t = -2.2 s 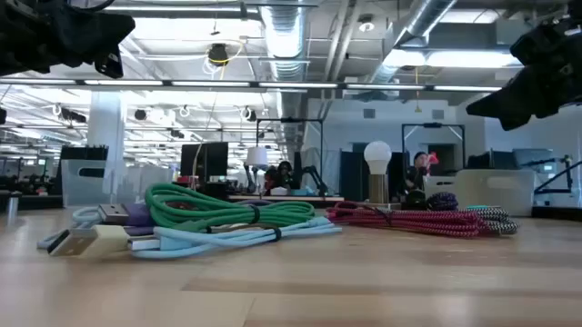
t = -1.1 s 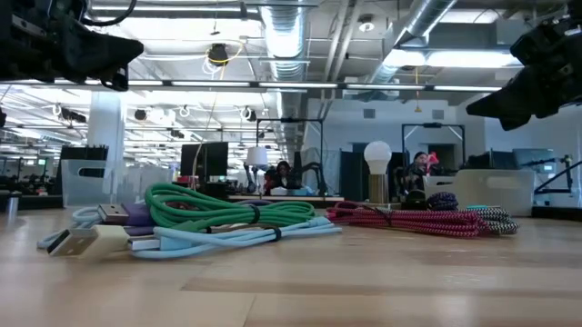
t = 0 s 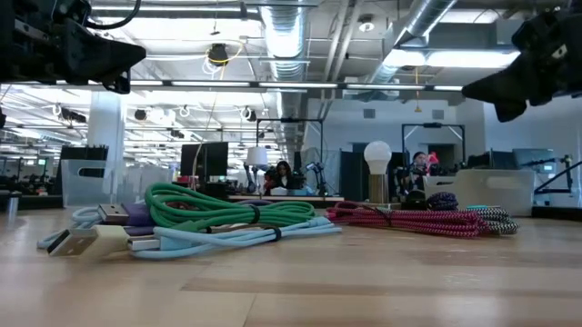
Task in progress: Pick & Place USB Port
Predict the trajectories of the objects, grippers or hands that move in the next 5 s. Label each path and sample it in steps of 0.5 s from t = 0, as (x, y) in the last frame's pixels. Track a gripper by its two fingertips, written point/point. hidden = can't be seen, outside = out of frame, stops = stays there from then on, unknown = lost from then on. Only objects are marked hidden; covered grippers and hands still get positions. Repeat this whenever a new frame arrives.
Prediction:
dark purple braided USB cable: (440, 206) (440, 206) (440, 206) (440, 206) (440, 206) (440, 206) (440, 206) (440, 206) (439, 208) (401, 155) (363, 101)
robot's left gripper: (144, 55)/(143, 54) (145, 36)/(143, 35) (159, 43)/(159, 42) (205, 66)/(205, 65) (231, 84)/(231, 83) (230, 78)/(230, 78) (230, 79)/(230, 78) (229, 80)/(229, 80) (229, 82)/(229, 81) (229, 82)/(229, 81) (235, 65)/(235, 65)
robot's right gripper: (463, 94)/(463, 94) (460, 65)/(460, 65) (461, 62)/(460, 63) (453, 69)/(450, 71) (442, 108)/(439, 107) (455, 118)/(443, 116) (473, 167)/(445, 160) (468, 202)/(446, 195) (457, 225)/(444, 219) (436, 206)/(436, 206) (378, 112)/(378, 112)

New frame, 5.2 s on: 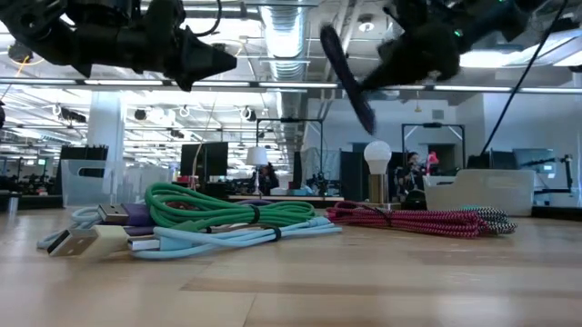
dark purple braided USB cable: (348, 80) (309, 75) (269, 70) (252, 63) (250, 58) (249, 57) (249, 55) (248, 54) (246, 56) (228, 65) (191, 85)
robot's left gripper: (237, 64)/(237, 61) (246, 43)/(243, 36) (246, 47)/(243, 38) (245, 46)/(244, 41) (245, 44)/(244, 40) (246, 48)/(243, 39) (246, 42)/(243, 32) (245, 38)/(245, 37) (245, 38)/(245, 38) (230, 45)/(230, 45) (190, 56)/(190, 56)
robot's right gripper: (350, 90)/(350, 90) (289, 82)/(289, 82) (255, 84)/(255, 84) (253, 73)/(253, 73) (250, 64)/(250, 64) (252, 72)/(252, 72) (249, 66)/(249, 66) (248, 63)/(248, 63) (249, 67)/(250, 69) (291, 50)/(291, 52) (337, 31)/(336, 33)

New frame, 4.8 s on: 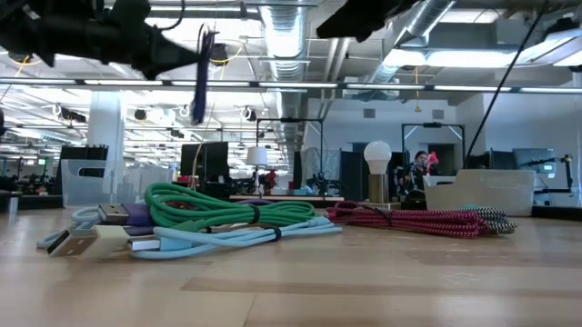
dark purple braided USB cable: (202, 76) (174, 97) (146, 123) (125, 157) (112, 183) (105, 201) stops
robot's left gripper: (201, 60)/(201, 60) (175, 84)/(175, 84) (150, 109)/(150, 109) (132, 148)/(133, 148) (128, 157)/(132, 158) (172, 132)/(174, 131) (188, 106)/(188, 104) (194, 66)/(193, 63) stops
robot's right gripper: (318, 32)/(318, 34) (370, 40)/(368, 42) (412, 25)/(409, 28) (413, 22)/(410, 25) (412, 23)/(409, 26) (410, 27)/(407, 30) (434, 71)/(433, 73) (450, 97)/(451, 97) (451, 122)/(451, 122) (436, 147)/(432, 152) (449, 167)/(439, 176)

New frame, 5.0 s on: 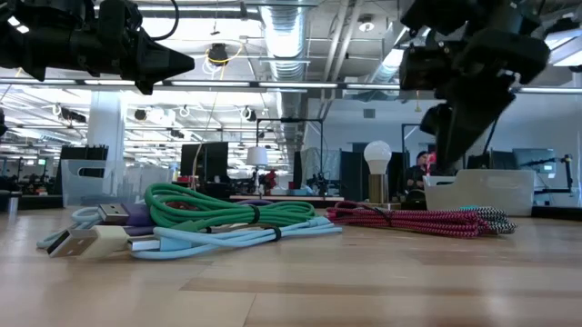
teal USB cable: (434, 215) (434, 215) (433, 214) (429, 205) (393, 146) (335, 78) (287, 70) (249, 72) (233, 73) (230, 68) (229, 65)
robot's left gripper: (194, 66)/(194, 63) (194, 66)/(194, 63) (194, 67)/(194, 64) (194, 67)/(194, 64) (194, 67)/(194, 64) (205, 62)/(204, 58) (218, 62)/(216, 55) (218, 54)/(214, 46) (219, 52)/(214, 44) (219, 49)/(215, 41) (217, 43)/(217, 43)
robot's right gripper: (447, 163)/(437, 172) (458, 204)/(448, 207) (447, 230)/(440, 227) (450, 215)/(448, 215) (416, 151)/(416, 151) (347, 91)/(347, 92) (292, 83)/(292, 84) (257, 92)/(258, 92) (238, 92)/(238, 92) (233, 82)/(233, 83) (231, 79)/(231, 80)

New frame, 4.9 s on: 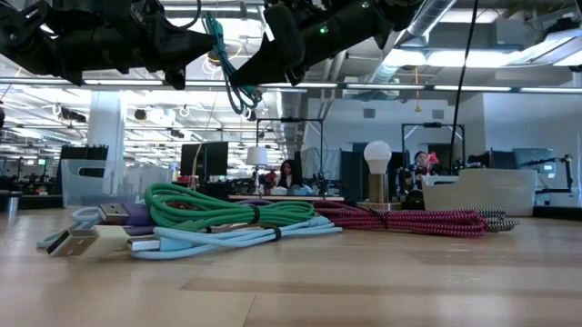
teal USB cable: (229, 64) (228, 67) (205, 81) (174, 91) (152, 99) (136, 115) (132, 148) (129, 168) (125, 197) stops
robot's left gripper: (217, 43)/(217, 43) (217, 45)/(217, 45) (200, 61)/(199, 61) (161, 77)/(161, 77) (147, 90)/(147, 90) (132, 95)/(132, 95) (135, 134)/(135, 134) (130, 140)/(133, 140) (130, 135)/(139, 135) (183, 90)/(186, 86) (192, 65)/(193, 59)
robot's right gripper: (231, 79)/(231, 80) (242, 71)/(245, 74) (295, 47)/(295, 52) (324, 66)/(323, 70) (372, 75)/(372, 78) (436, 77)/(436, 82) (447, 97)/(447, 102) (447, 97)/(447, 102) (447, 97)/(446, 102) (444, 98)/(445, 102) (440, 98)/(441, 100)

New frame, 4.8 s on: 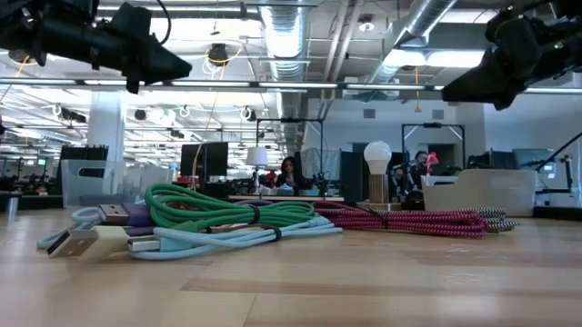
black-and-white braided USB cable: (443, 219) (443, 219) (443, 219) (443, 219) (443, 219) (448, 220) (455, 220) (459, 221) (433, 197) (438, 211) (440, 217)
robot's left gripper: (189, 74)/(191, 70) (193, 53)/(191, 46) (192, 45)/(189, 37) stops
robot's right gripper: (442, 94)/(442, 99) (441, 104)/(438, 110) (455, 94)/(447, 105) (456, 132)/(452, 139) (468, 192)/(464, 192) (478, 221)/(473, 220) (489, 221)/(485, 223) (478, 220)/(478, 220) (463, 182)/(463, 182) (447, 124)/(447, 124) (475, 142)/(474, 143)

